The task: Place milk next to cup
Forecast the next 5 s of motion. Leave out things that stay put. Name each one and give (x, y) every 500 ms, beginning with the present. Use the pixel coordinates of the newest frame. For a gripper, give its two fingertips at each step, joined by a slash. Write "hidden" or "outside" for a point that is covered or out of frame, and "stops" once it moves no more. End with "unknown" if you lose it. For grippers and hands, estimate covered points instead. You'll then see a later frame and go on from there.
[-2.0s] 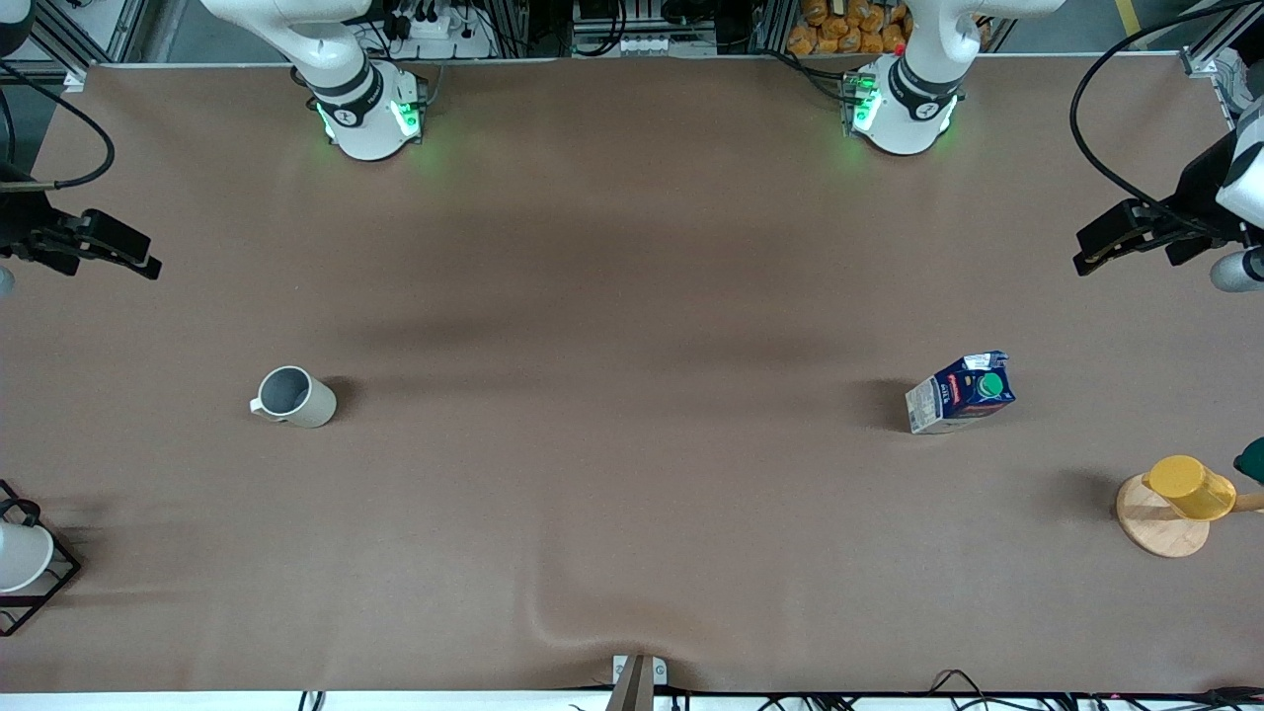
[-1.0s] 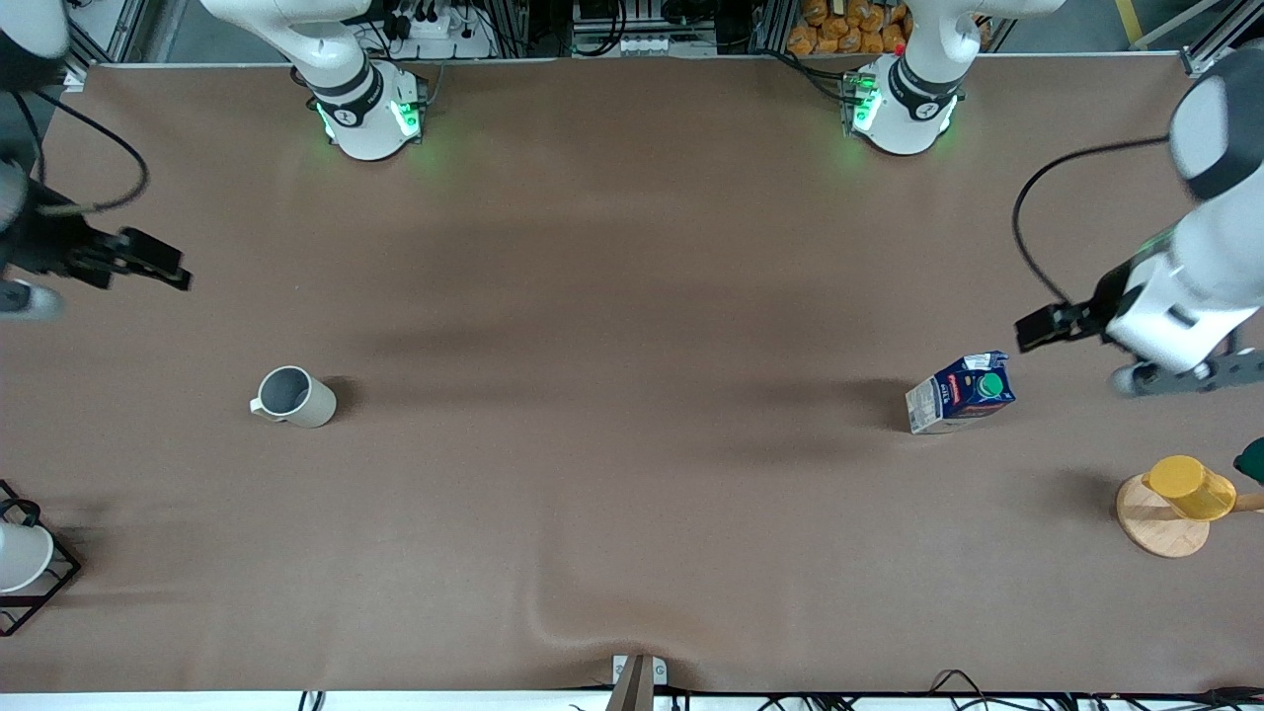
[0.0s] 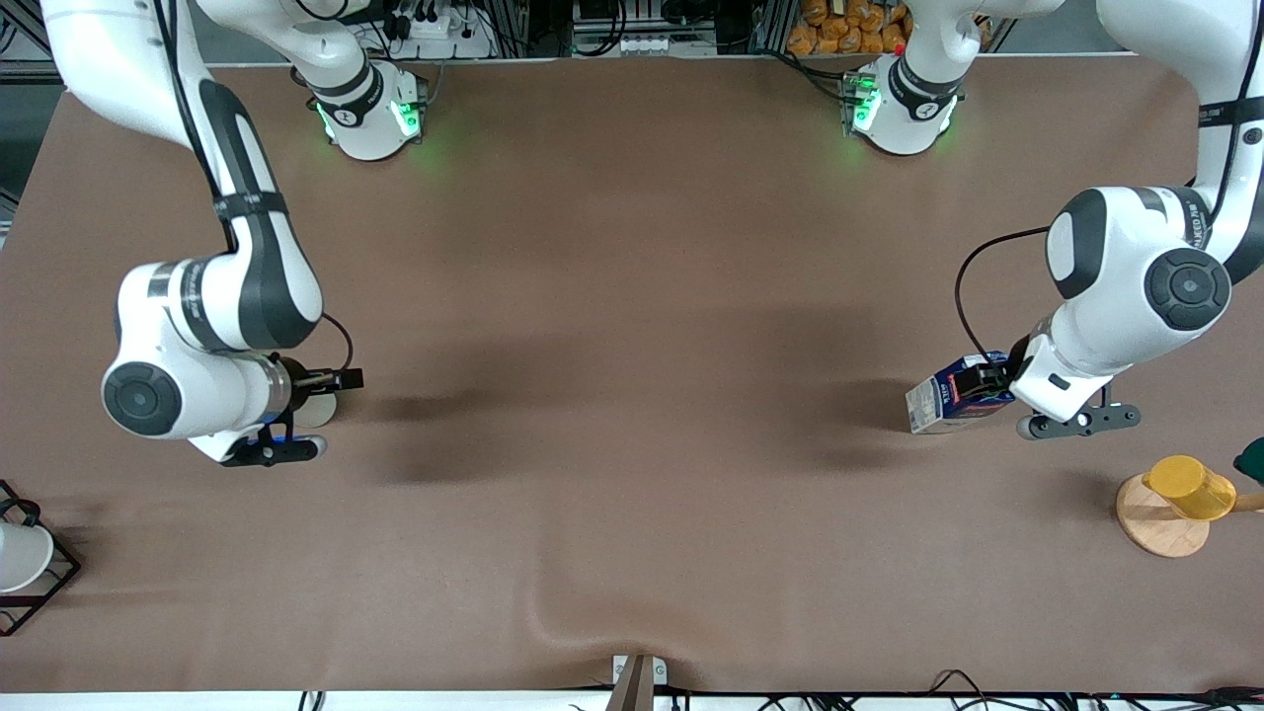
grey cup with handle: (296, 397) (296, 397) (296, 398) (297, 414) (337, 462) (479, 473) (615, 432) (632, 412) (640, 410) stops
blue and white milk carton: (960, 393) (960, 393) (960, 396) (961, 405) (960, 402) (957, 383) (948, 373) (931, 365) (907, 356) (884, 348) (862, 342)
robot's left gripper: (965, 393)/(1026, 385) (954, 388)/(1013, 380) (958, 390)/(999, 385) (966, 397)/(992, 393) (972, 397)/(998, 392) (972, 371)/(1001, 368) (958, 360)/(988, 358) (939, 350)/(969, 350) (919, 342)/(949, 341) (892, 331)/(922, 330) (865, 319)/(895, 320)
robot's right gripper: (295, 383)/(353, 377) (284, 397)/(337, 388) (296, 397)/(335, 390) (312, 398)/(315, 398) (328, 444)/(331, 442) (489, 443)/(491, 439) (618, 396)/(620, 393) (638, 378)/(641, 376) (645, 395)/(662, 377) (637, 406)/(677, 369) (564, 438)/(618, 405)

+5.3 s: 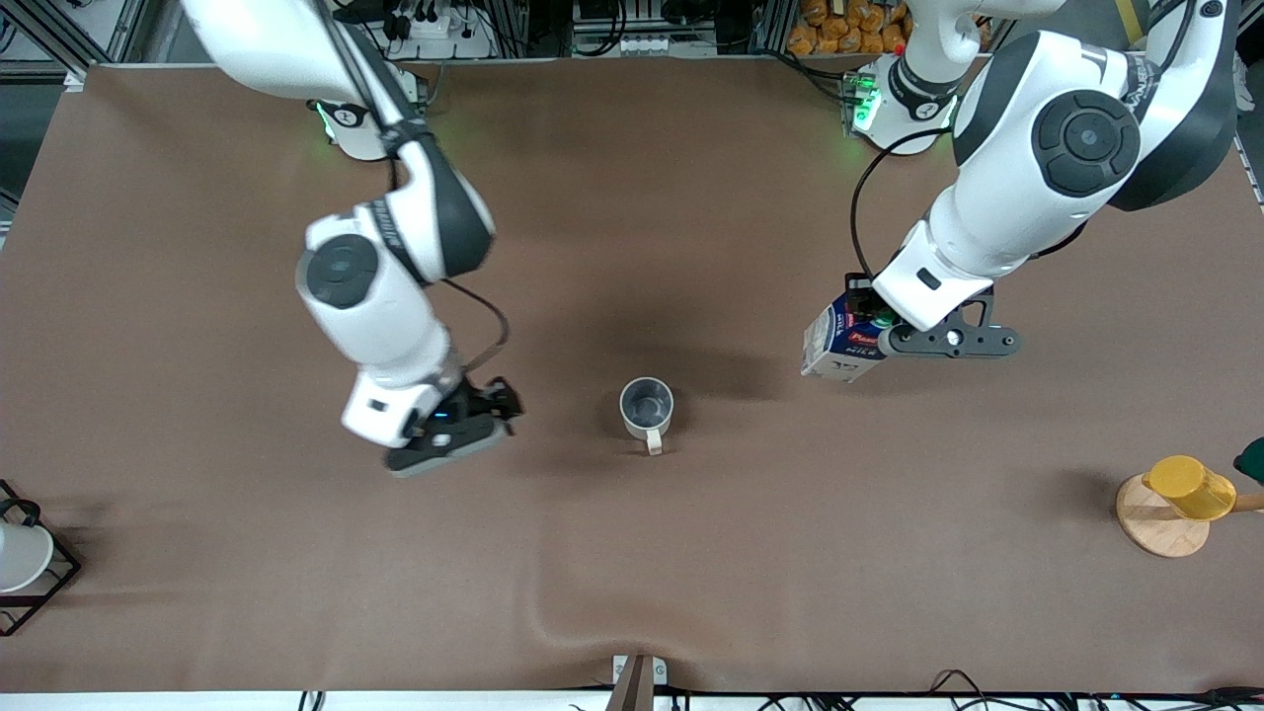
blue and white milk carton: (847, 338) (822, 335) (797, 332) (755, 329) (711, 325) (667, 322) (646, 332) stops
robot's left gripper: (859, 317)/(889, 318) (844, 318)/(875, 318) (811, 312)/(841, 311) (743, 296)/(772, 294) (710, 291)/(737, 289) (656, 306)/(682, 303) (638, 323)/(663, 320) (639, 327)/(666, 324) (616, 327)/(677, 322) (756, 338)/(830, 326) (929, 341)/(1010, 335)
robot's right gripper: (443, 454)/(505, 430) (257, 378)/(327, 365) (98, 310)/(172, 306) (93, 281)/(167, 283) (98, 284)/(173, 285) (100, 285)/(175, 285) (106, 283)/(180, 283) (103, 283)/(178, 283) (73, 262)/(149, 266) (51, 246)/(130, 254) (62, 245)/(139, 252)

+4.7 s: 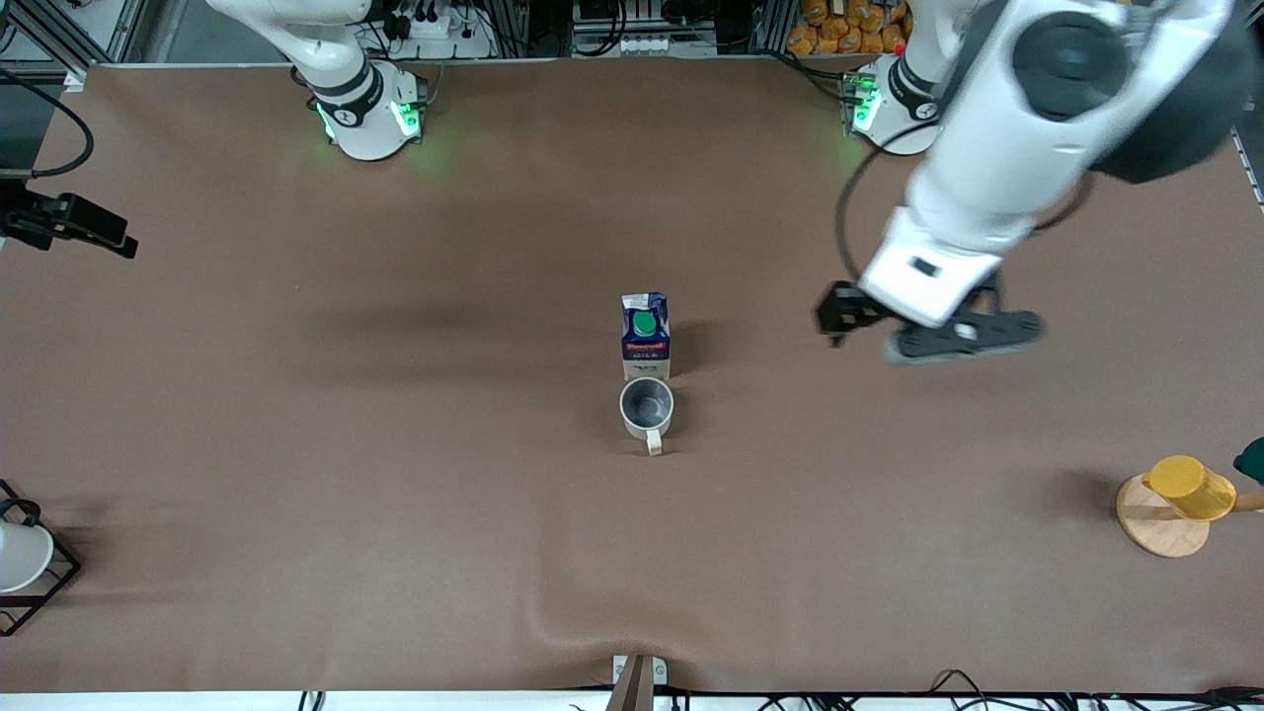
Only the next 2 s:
robot's left gripper: (835, 341)/(912, 331) (933, 334)/(1015, 327) (949, 303)/(1031, 294) (1015, 279)/(1097, 273) (1040, 254)/(1124, 249)
robot's right gripper: (56, 244)/(133, 251) (65, 247)/(143, 252) (86, 252)/(165, 254) (79, 253)/(156, 257) (79, 253)/(154, 257)

